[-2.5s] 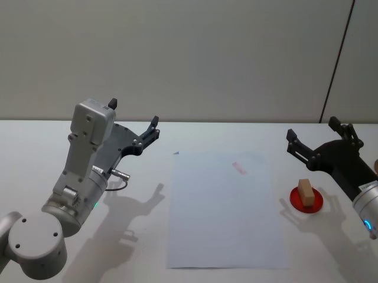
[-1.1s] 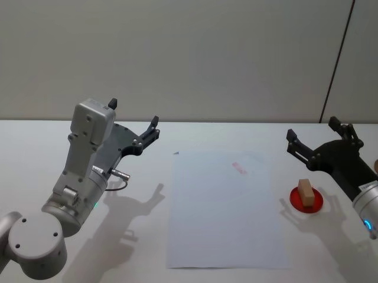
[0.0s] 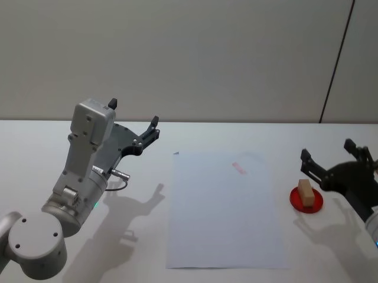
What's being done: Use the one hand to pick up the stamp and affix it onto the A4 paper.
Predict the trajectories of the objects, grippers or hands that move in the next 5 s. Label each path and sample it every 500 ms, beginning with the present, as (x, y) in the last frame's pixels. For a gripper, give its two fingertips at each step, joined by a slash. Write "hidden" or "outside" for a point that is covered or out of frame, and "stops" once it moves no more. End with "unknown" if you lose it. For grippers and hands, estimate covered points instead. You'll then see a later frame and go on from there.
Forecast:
wooden stamp: (306, 193) (306, 193) (306, 193) (306, 193) (306, 193) (306, 193) (304, 194) (303, 195) (304, 193) (306, 179) (286, 173)
red ink pad: (307, 200) (307, 200) (307, 200) (307, 200) (307, 200) (307, 200) (308, 201) (309, 203) (311, 206) stops
robot's right gripper: (303, 156)/(343, 146) (298, 174)/(338, 164) (290, 181)/(328, 171) (285, 187)/(322, 178) (283, 192)/(320, 184) (281, 198)/(316, 190) (286, 199)/(309, 194) (293, 199)/(302, 197) (294, 197)/(303, 195) (298, 182)/(307, 180) (279, 176)/(287, 173)

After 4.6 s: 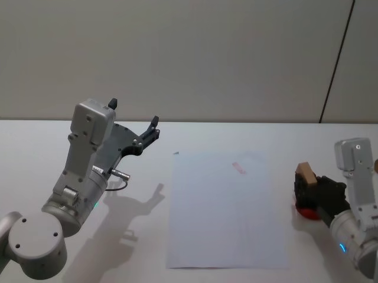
wooden stamp: (306, 176) (281, 173) (253, 186) (243, 196) (239, 204) (240, 206) (240, 206) (231, 178) (227, 156) (227, 149) (227, 147)
robot's right gripper: (297, 179)/(305, 177) (272, 177)/(280, 174) (243, 192)/(251, 188) (235, 203)/(241, 198) (232, 213)/(239, 208) (234, 219)/(240, 215) (233, 215)/(240, 211) (222, 185)/(229, 181) (218, 162)/(226, 158) (218, 155)/(225, 151) (218, 152)/(225, 149)

